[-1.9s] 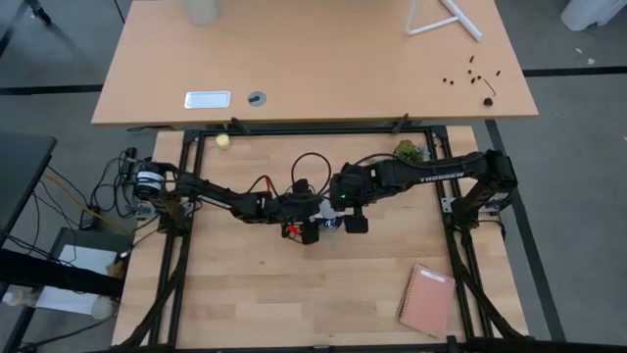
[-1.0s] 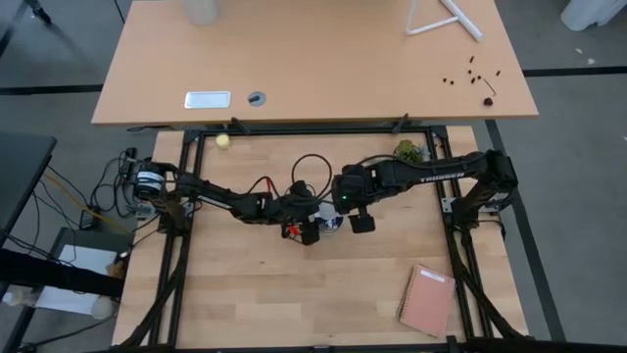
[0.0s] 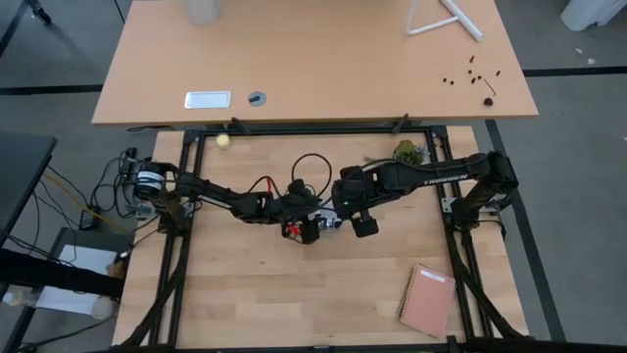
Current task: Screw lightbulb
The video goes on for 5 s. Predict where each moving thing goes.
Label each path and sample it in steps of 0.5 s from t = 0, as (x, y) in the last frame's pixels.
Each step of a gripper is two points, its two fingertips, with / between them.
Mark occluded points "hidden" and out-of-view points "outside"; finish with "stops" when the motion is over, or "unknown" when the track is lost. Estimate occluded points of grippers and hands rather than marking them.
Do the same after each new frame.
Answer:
robot's left gripper: (323, 201)/(328, 217) (325, 201)/(329, 217) (325, 201)/(329, 218) (317, 202)/(322, 218) (309, 208)/(315, 224) (314, 212)/(319, 228) (315, 206)/(319, 222) (314, 205)/(319, 221) (310, 203)/(316, 218) (309, 210)/(316, 226) (311, 212)/(318, 230)
robot's right gripper: (349, 220)/(343, 195) (341, 226)/(334, 202) (331, 224)/(324, 200) (326, 223)/(319, 199) (328, 218)/(322, 192) (345, 214)/(339, 188) (351, 213)/(340, 188) (349, 211)/(341, 186) (355, 208)/(349, 183) (363, 214)/(357, 189) (362, 212)/(356, 187)

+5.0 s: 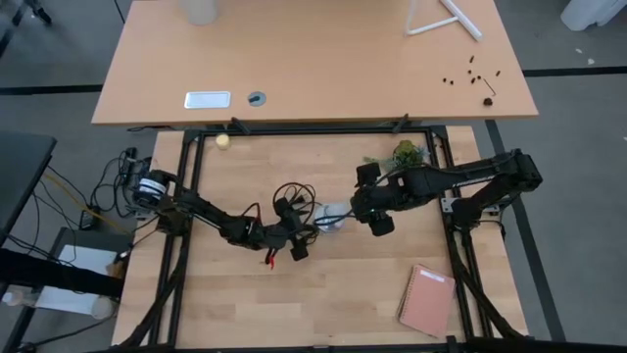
white light bulb: (334, 214) (332, 214) (331, 215) (331, 215) (330, 216) (329, 216) (325, 217) stops
robot's left gripper: (311, 212)/(318, 230) (319, 208)/(327, 226) (323, 212)/(331, 229) (323, 212)/(331, 229) (324, 212)/(331, 229) (324, 211)/(331, 228) (326, 209)/(334, 226) (326, 209)/(333, 226) (325, 209)/(333, 226) stops
robot's right gripper: (362, 212)/(356, 187) (351, 221)/(343, 197) (347, 222)/(340, 198) (349, 222)/(343, 198) (349, 221)/(342, 197) (343, 222)/(337, 199) (337, 220)/(331, 197) (334, 222)/(326, 200) stops

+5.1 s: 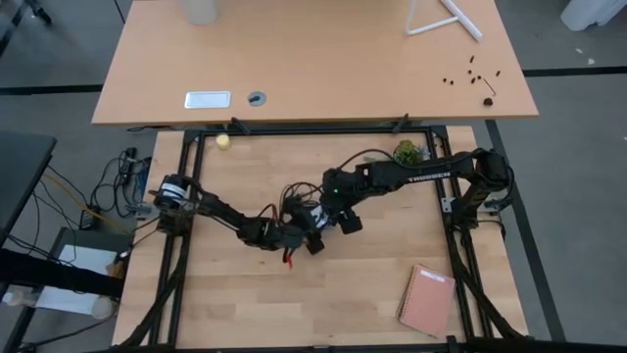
white light bulb: (321, 214) (323, 214) (324, 214) (327, 215) (330, 217) (330, 218) stops
robot's left gripper: (318, 206)/(328, 221) (324, 207)/(333, 221) (325, 209)/(331, 218) (326, 209)/(332, 218) (329, 213)/(335, 223) stops
robot's right gripper: (331, 219)/(325, 203) (329, 218)/(324, 203) (332, 220)/(327, 205) (332, 218)/(327, 203) (337, 224)/(329, 209) (333, 223)/(331, 208) (341, 226)/(339, 209) (350, 221)/(344, 201) (346, 222)/(338, 203) (347, 226)/(339, 203) (341, 228)/(332, 205)

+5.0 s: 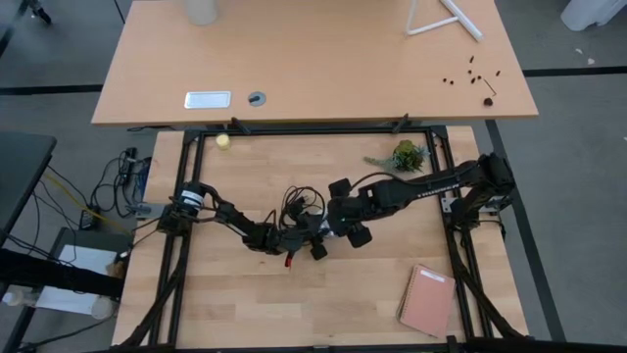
white light bulb: (331, 222) (331, 222) (337, 217) (366, 201) (371, 192) (368, 190) (371, 192) (364, 222) (361, 239) (362, 242) (361, 249)
robot's left gripper: (327, 215)/(333, 225) (327, 215)/(333, 225) (326, 216)/(332, 226) (324, 216)/(332, 231) (323, 218)/(332, 234) (321, 216)/(331, 232) (321, 214)/(332, 230) (330, 221)/(339, 238) (352, 238)/(357, 258) (354, 233)/(361, 252) (353, 243)/(359, 262)
robot's right gripper: (341, 228)/(332, 205) (341, 227)/(333, 205) (345, 222)/(339, 199) (368, 205)/(371, 183) (371, 198)/(377, 179) (366, 189)/(373, 171) (367, 194)/(375, 179) (361, 223)/(365, 205) (371, 243)/(373, 222) (370, 248)/(371, 227) (364, 258)/(364, 236)

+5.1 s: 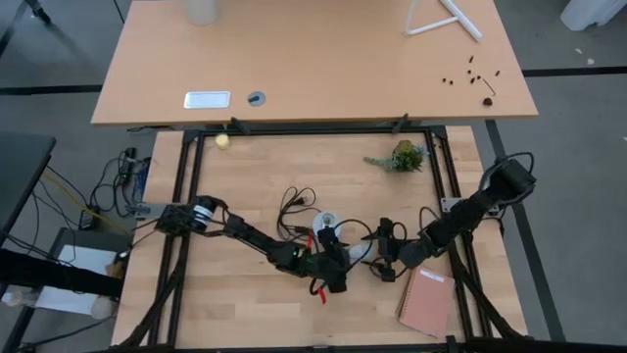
robot's left gripper: (351, 244)/(355, 264) (350, 246)/(353, 262) (350, 247)/(353, 263) (350, 239)/(354, 255) (347, 237)/(353, 254) (331, 241)/(338, 255) (323, 239)/(331, 252) (317, 238)/(325, 250) (316, 243)/(323, 256) (315, 239)/(322, 250) (313, 235)/(321, 246)
robot's right gripper: (361, 261)/(362, 239) (355, 267)/(355, 246) (352, 264)/(352, 247) (352, 267)/(352, 250) (355, 263)/(354, 246) (361, 253)/(360, 238) (372, 262)/(370, 242) (366, 264)/(365, 244) (364, 262)/(363, 247) (360, 254)/(359, 237) (356, 244)/(353, 227)

